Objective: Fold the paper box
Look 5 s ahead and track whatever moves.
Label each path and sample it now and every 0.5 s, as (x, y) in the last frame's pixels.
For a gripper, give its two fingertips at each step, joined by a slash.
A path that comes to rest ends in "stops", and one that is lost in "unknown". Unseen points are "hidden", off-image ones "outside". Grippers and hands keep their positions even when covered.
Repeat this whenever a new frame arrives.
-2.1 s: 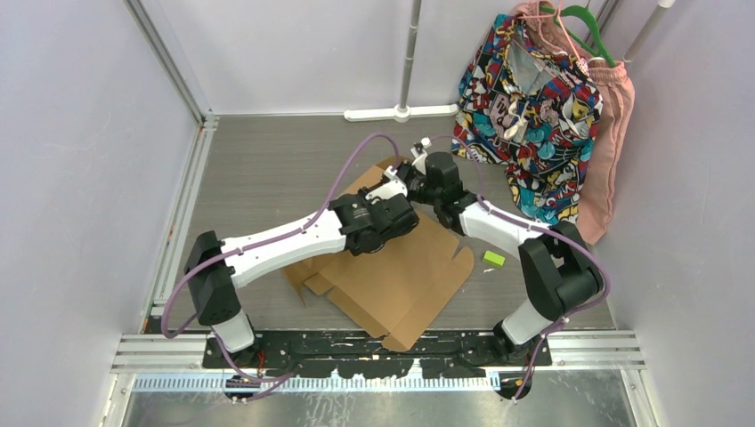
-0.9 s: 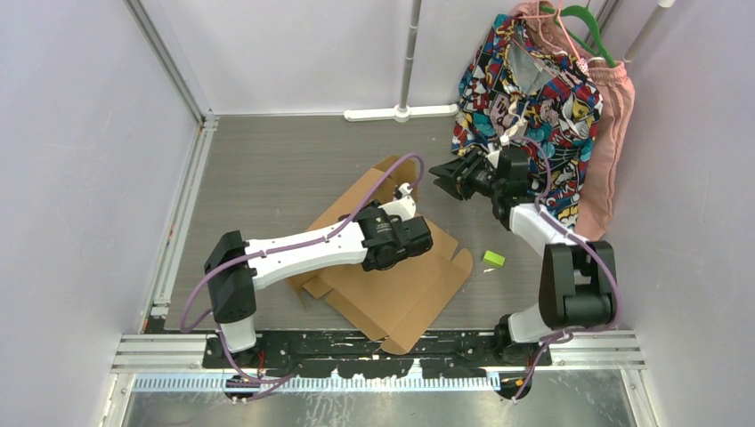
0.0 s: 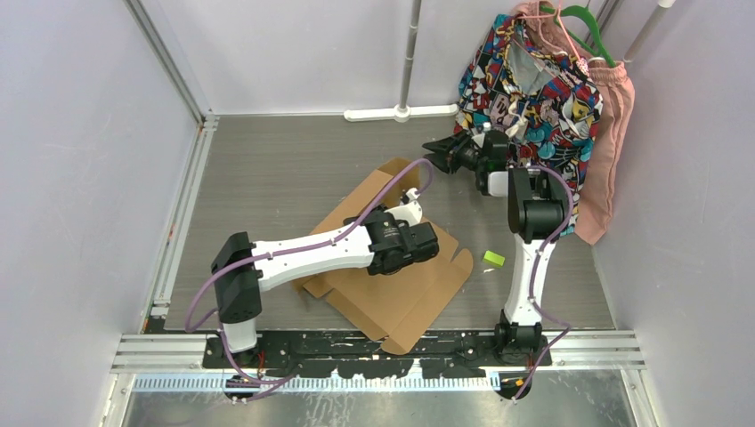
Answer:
brown cardboard box blank: (382, 257) (383, 258) (383, 258) (380, 258) (378, 258) (376, 258) (376, 258) (378, 262) (384, 269) (391, 273) (394, 274)
robot's left gripper: (347, 220)/(348, 222) (349, 222)/(350, 223) (349, 222)/(350, 223) (341, 218)/(342, 219) (334, 210)/(335, 211) (328, 207)/(330, 208) (327, 205)/(328, 206) (333, 209)/(334, 210) (343, 216)/(344, 217) (353, 219)/(354, 220) (356, 221)/(357, 222)
robot's right gripper: (422, 147)/(423, 156) (389, 169)/(391, 178) (392, 172)/(393, 180) (385, 173)/(387, 180) (384, 170)/(387, 178) (380, 166)/(383, 174) (379, 169)/(382, 177) (384, 187)/(388, 194) (396, 196)/(400, 203) (411, 205)/(416, 210) (420, 202)/(424, 205)

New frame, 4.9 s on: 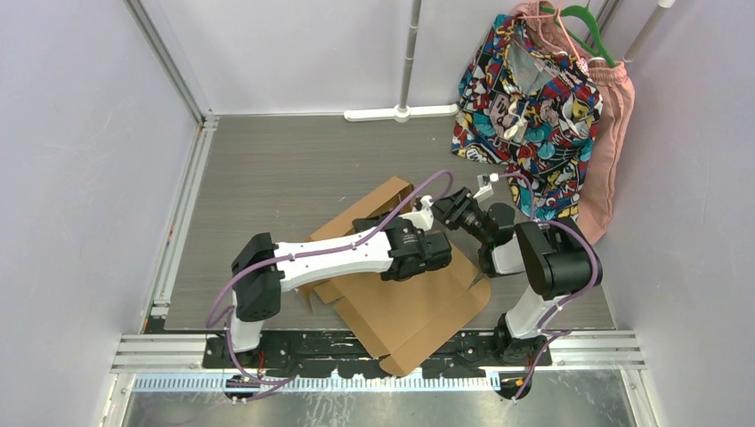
brown cardboard box blank: (394, 274) (396, 274) (398, 274) (399, 269) (399, 267) (399, 265) (399, 263) stops
robot's left gripper: (356, 221)/(357, 222) (359, 222)/(359, 223) (361, 225)/(362, 226) (368, 227)/(369, 228) stops
robot's right gripper: (420, 202)/(424, 205) (419, 206)/(424, 208) (406, 215)/(415, 214) (403, 223)/(417, 221) (402, 218)/(414, 216) (401, 210)/(410, 209) (399, 210)/(405, 211) (396, 203)/(403, 205) (382, 203)/(389, 205) (394, 202)/(400, 203) (406, 199)/(416, 197)

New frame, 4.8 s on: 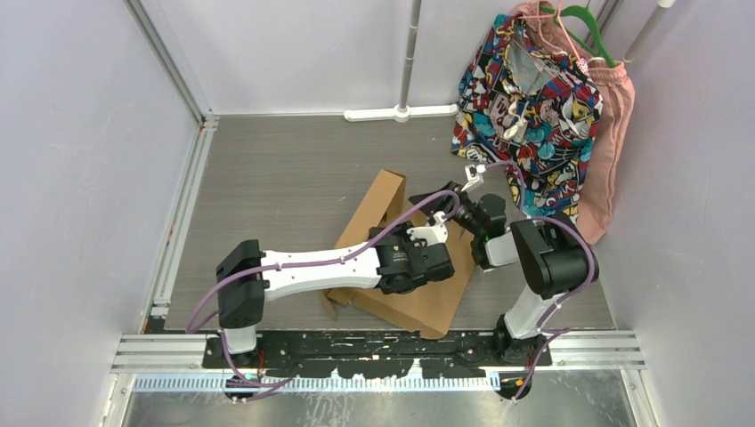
brown cardboard box blank: (396, 257) (398, 258) (395, 258) (392, 256) (388, 254) (388, 254) (387, 252) (388, 252) (377, 250) (356, 246) (355, 245)
robot's left gripper: (374, 229)/(374, 230) (372, 230)/(373, 231) (371, 232)/(371, 233) (368, 231)/(369, 232) (364, 230)/(365, 231) (365, 231)/(365, 232) (361, 227)/(363, 231) (360, 227)/(362, 230) (366, 226)/(368, 229) (361, 218)/(363, 221) (285, 166)/(298, 170)
robot's right gripper: (410, 198)/(417, 199) (402, 191)/(415, 185) (395, 203)/(406, 196) (388, 200)/(398, 191) (379, 198)/(387, 189) (391, 190)/(401, 185) (400, 182)/(413, 183) (388, 238)/(394, 238) (389, 288)/(391, 288) (389, 271)/(391, 272) (394, 261)/(396, 262)

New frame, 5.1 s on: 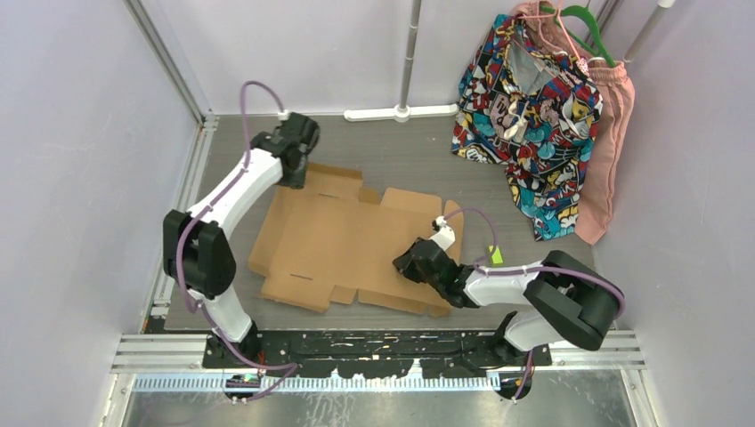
brown cardboard box blank: (355, 244) (356, 244) (357, 244) (357, 244) (357, 244) (357, 244) (357, 244) (363, 243) (378, 240) (383, 236) (380, 231)
robot's left gripper: (274, 183)/(290, 185) (273, 207)/(289, 204) (270, 214)/(285, 209) (271, 209)/(285, 204) (269, 199)/(284, 194) (264, 211)/(280, 205) (262, 213)/(278, 207) (260, 213)/(276, 207) (257, 213)/(273, 207) (261, 212)/(277, 206) (271, 226)/(287, 217)
robot's right gripper: (396, 260)/(399, 262) (413, 260)/(417, 262) (411, 259)/(417, 262) (390, 265)/(402, 263) (345, 317)/(353, 302) (325, 310)/(332, 296) (311, 318)/(319, 302) (306, 318)/(310, 309) (317, 284)/(318, 284) (320, 246)/(320, 246) (291, 228)/(312, 219)

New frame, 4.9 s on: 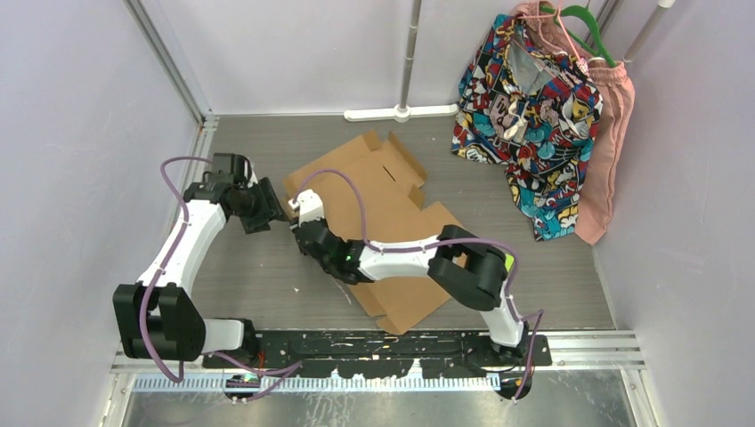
brown cardboard box blank: (380, 231) (380, 232) (380, 232) (372, 247) (357, 250) (359, 230) (371, 226) (375, 225) (377, 224) (379, 223) (365, 232)
robot's left gripper: (270, 227)/(287, 218) (271, 229)/(288, 218) (287, 233)/(303, 225) (291, 219)/(292, 219) (287, 202)/(288, 202) (294, 175)/(295, 175) (308, 171)/(309, 171) (311, 170)/(312, 170) (312, 167)/(313, 167) stops
robot's right gripper: (300, 228)/(309, 224) (341, 153)/(367, 150) (354, 132)/(374, 130) (360, 139)/(377, 135) (378, 151)/(395, 135) (380, 157)/(395, 134) (382, 152)/(392, 137) (386, 160)/(403, 135) (403, 126)/(420, 103) (400, 145)/(409, 128) (400, 147)/(400, 147)

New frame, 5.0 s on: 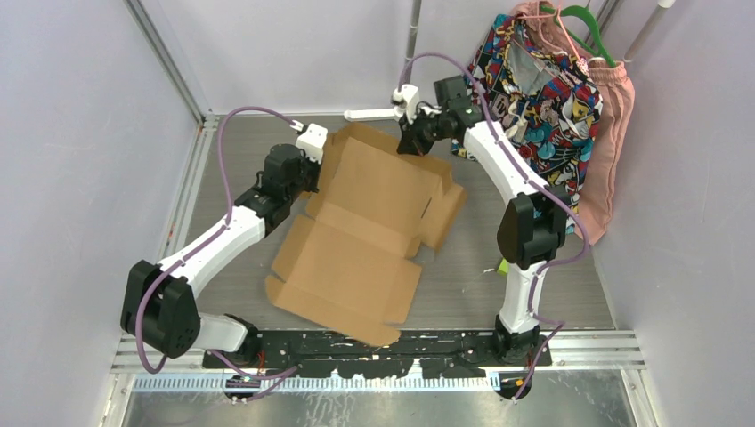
brown cardboard box blank: (363, 232) (359, 250) (369, 247) (376, 241) (377, 241) (378, 241) (381, 240) (385, 247) stops
robot's left gripper: (316, 165)/(317, 166) (317, 175)/(319, 176) (326, 184)/(330, 185) (325, 178)/(332, 179) (329, 192)/(332, 193) (336, 226)/(338, 225) (331, 210)/(335, 209) (332, 204)/(336, 202) (320, 175)/(325, 171) (340, 150)/(343, 147) (364, 147)/(366, 145)
robot's right gripper: (398, 151)/(398, 150) (398, 169)/(399, 169) (411, 184)/(412, 183) (428, 178)/(428, 177) (426, 181)/(426, 180) (434, 189)/(434, 188) (436, 190)/(436, 189) (433, 194)/(433, 194) stops

